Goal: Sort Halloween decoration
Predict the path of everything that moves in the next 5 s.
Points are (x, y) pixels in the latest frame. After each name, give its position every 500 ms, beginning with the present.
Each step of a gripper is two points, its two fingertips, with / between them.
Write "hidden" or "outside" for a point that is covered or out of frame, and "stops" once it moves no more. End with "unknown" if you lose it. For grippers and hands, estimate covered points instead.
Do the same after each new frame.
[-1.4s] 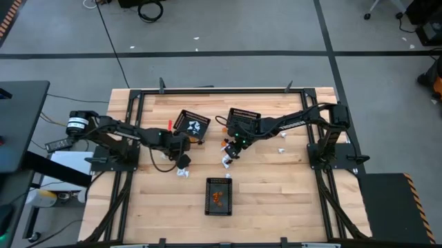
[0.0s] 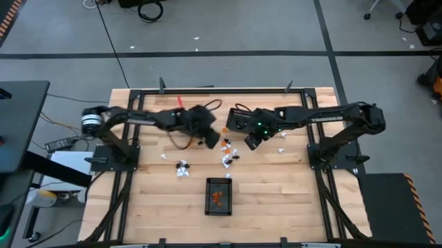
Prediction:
robot's left gripper: (219, 135)/(219, 136) (239, 123)/(240, 124) (238, 124)/(240, 126) (240, 120)/(244, 125) (235, 122)/(239, 125) (228, 124)/(233, 126) (228, 118)/(231, 123) (213, 148)/(215, 149) (202, 153)/(202, 156) (186, 158)/(187, 161) (177, 157)/(179, 161)
robot's right gripper: (248, 141)/(252, 138) (253, 143)/(257, 139) (253, 142)/(257, 139) (254, 140)/(258, 137) (262, 137)/(266, 134) (260, 137)/(264, 136) (276, 136)/(282, 135) (269, 148)/(275, 147) (259, 153)/(264, 151) (238, 159)/(241, 152) (235, 159)/(236, 153)

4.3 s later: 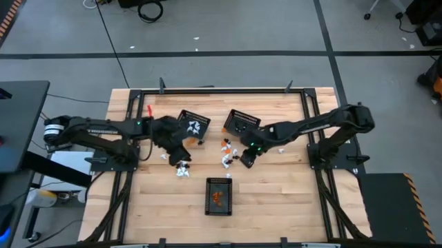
small black decoration: (236, 157) hidden hidden hidden hidden hidden hidden hidden hidden hidden (242, 128)
robot's left gripper: (191, 157)/(191, 160) (180, 159)/(182, 163) (176, 158)/(178, 162) (175, 158)/(178, 162) (176, 158)/(178, 161) (176, 157)/(178, 161) (176, 157)/(178, 161) (176, 155)/(179, 158) stops
robot's right gripper: (242, 157)/(246, 152) (237, 160)/(238, 153) (234, 161)/(235, 155) (235, 162)/(235, 157) (235, 162)/(235, 160) (232, 161)/(232, 159) (230, 154)/(230, 152) (233, 122)/(234, 120) (238, 126)/(239, 124) (237, 128)/(240, 123) (243, 126)/(246, 121)

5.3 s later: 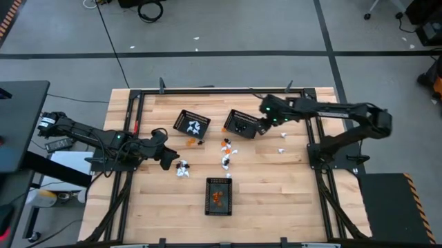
robot's right gripper: (260, 124)/(265, 120) (282, 133)/(289, 132) (278, 134)/(287, 134) (279, 134)/(286, 135) (278, 136)/(283, 136) (278, 139)/(283, 139) (279, 139)/(281, 139) (278, 140)/(280, 140) (271, 139)/(273, 139) (260, 147)/(262, 147) (237, 148)/(239, 148)

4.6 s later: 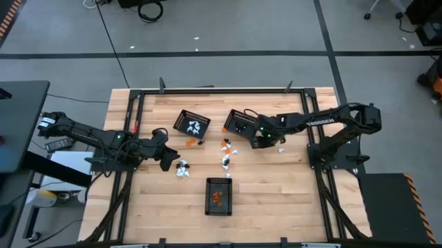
robot's left gripper: (178, 153)/(180, 157) (178, 153)/(180, 157) (178, 153)/(180, 157) (178, 154)/(180, 157) (178, 154)/(180, 157) (178, 153)/(180, 157) (176, 153)/(179, 157) (171, 153)/(175, 155) (178, 144)/(183, 148) (184, 140)/(189, 149) (187, 140)/(194, 147)
robot's right gripper: (256, 148)/(259, 147) (231, 149)/(233, 149) (197, 132)/(198, 132) (196, 126)/(198, 126) (201, 128)/(203, 126) (200, 128)/(203, 126) (204, 129)/(208, 125) (214, 144)/(216, 139) (225, 141)/(228, 136) (232, 143)/(235, 139) (232, 145)/(235, 141)

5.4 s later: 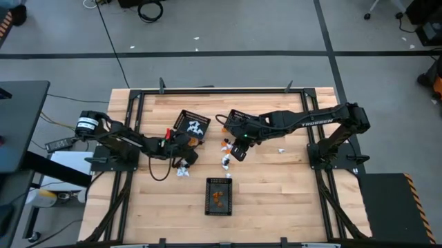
black mesh basket for pumpkins: (218, 196) (218, 196) (218, 196) (218, 196) (218, 196) (221, 199) (224, 203) stops
orange pumpkin decoration: (189, 143) (190, 143) (191, 143) hidden hidden hidden hidden hidden (227, 197) stops
robot's left gripper: (188, 141)/(194, 147) (189, 144)/(192, 147) (191, 145)/(194, 148) (197, 153)/(199, 156) (207, 170)/(207, 173) (219, 191)/(220, 194) (228, 196)/(229, 202) (229, 196)/(229, 203) (201, 174)/(202, 180) (187, 170)/(186, 177) (191, 172)/(188, 179)
robot's right gripper: (233, 146)/(236, 141) (235, 146)/(237, 141) (236, 142)/(239, 137) (238, 138)/(241, 133) (239, 128)/(243, 124) (236, 122)/(240, 118) (233, 124)/(237, 120) (234, 126)/(238, 122) (240, 127)/(244, 123) stops

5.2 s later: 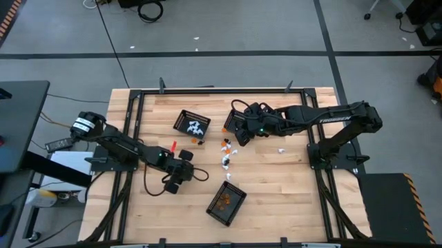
robot's left gripper: (189, 173)/(186, 180) (187, 175)/(185, 179) (188, 177)/(187, 178) (191, 171)/(191, 172) (191, 168)/(191, 169) (193, 170)/(188, 180) (192, 170)/(188, 178) (191, 173)/(189, 177) (192, 173)/(190, 176) (196, 166)/(195, 169) (194, 167)/(191, 174)

